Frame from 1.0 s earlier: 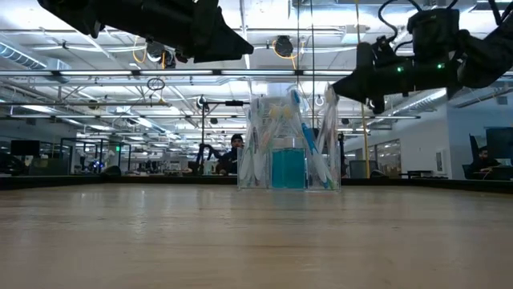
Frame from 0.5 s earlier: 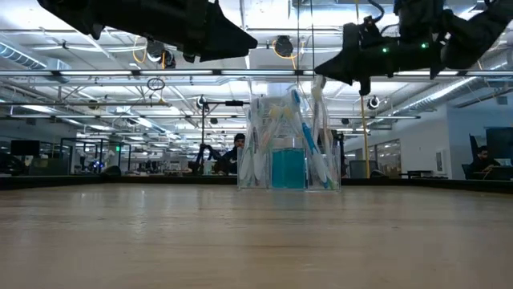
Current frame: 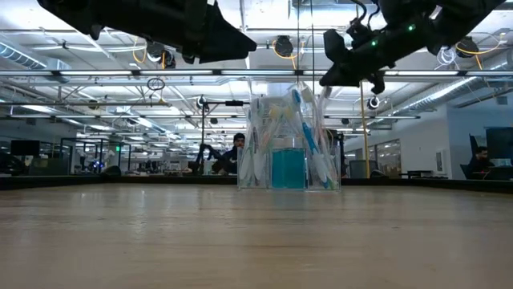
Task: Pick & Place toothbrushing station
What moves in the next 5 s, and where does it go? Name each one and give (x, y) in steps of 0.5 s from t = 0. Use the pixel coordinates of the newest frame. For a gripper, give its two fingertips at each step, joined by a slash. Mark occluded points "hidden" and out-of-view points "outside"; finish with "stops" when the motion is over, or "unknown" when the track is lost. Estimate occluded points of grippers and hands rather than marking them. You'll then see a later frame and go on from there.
plastic-wrapped white toothbrush: (321, 134) (317, 99) (322, 95) (325, 107) (322, 127) (316, 136) stops
robot's left gripper: (248, 52)/(255, 45) (250, 57)/(254, 47) (249, 59)/(254, 50) (248, 62)/(253, 52) (248, 62)/(253, 53) (248, 63)/(253, 54) (245, 72)/(249, 64) (245, 72)/(249, 64) (245, 72)/(249, 64) (243, 64)/(247, 55) (178, 3)/outside
robot's right gripper: (321, 83)/(321, 83) (328, 46)/(328, 46) (333, 34)/(333, 34) (332, 46)/(332, 46) (325, 78)/(325, 78) (292, 84)/(299, 87) (305, 67)/(314, 66) (316, 99)/(324, 98) (304, 98)/(310, 98) (307, 52)/(312, 56) (339, 11)/(340, 17)

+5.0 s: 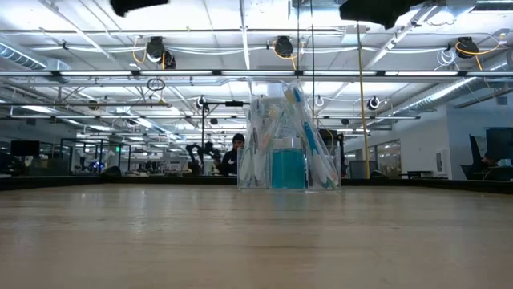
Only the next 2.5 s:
robot's left gripper: (178, 3)/outside outside (112, 28)/(96, 17) (122, 36)/(109, 25) (125, 50)/(112, 39) (125, 50)/(112, 40)
robot's right gripper: (339, 11)/(340, 17) (378, 18)/(376, 19) (409, 45)/(409, 45) (420, 53)/(419, 53) stops

